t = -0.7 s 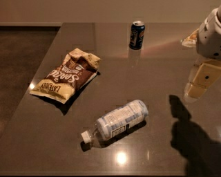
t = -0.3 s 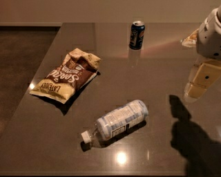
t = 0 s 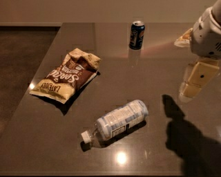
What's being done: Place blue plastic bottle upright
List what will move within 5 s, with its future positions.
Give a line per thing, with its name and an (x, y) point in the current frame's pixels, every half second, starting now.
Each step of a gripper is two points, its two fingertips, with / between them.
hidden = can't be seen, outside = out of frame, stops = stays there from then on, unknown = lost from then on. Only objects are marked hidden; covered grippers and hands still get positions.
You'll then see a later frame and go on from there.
clear plastic bottle with blue label: (117, 122) (117, 122) (117, 122) (117, 122) (117, 122) (120, 119) (123, 115) (125, 108) (123, 96) (120, 85) (120, 80)
robot gripper with yellow fingers: (183, 101)/(175, 44) (170, 114)/(152, 53) (154, 137)/(127, 71) (142, 151)/(112, 87) (129, 165)/(97, 104) (125, 152)/(102, 106) (120, 139)/(107, 108) (117, 125)/(110, 102) (115, 110)/(109, 86) (113, 96)/(107, 73) (112, 87)/(110, 67)

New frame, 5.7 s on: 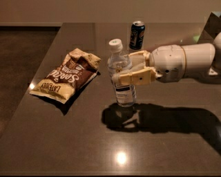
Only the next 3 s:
clear plastic bottle with blue label: (122, 76) (127, 74) (127, 77) (126, 80) (126, 81) (125, 81) (124, 80)
robot gripper with yellow fingers: (113, 79)/(115, 62) (119, 76)/(121, 61) (121, 79)/(124, 64) (120, 83)/(124, 67) (120, 84)/(123, 68) (120, 88)/(125, 66) (124, 98)/(131, 56)

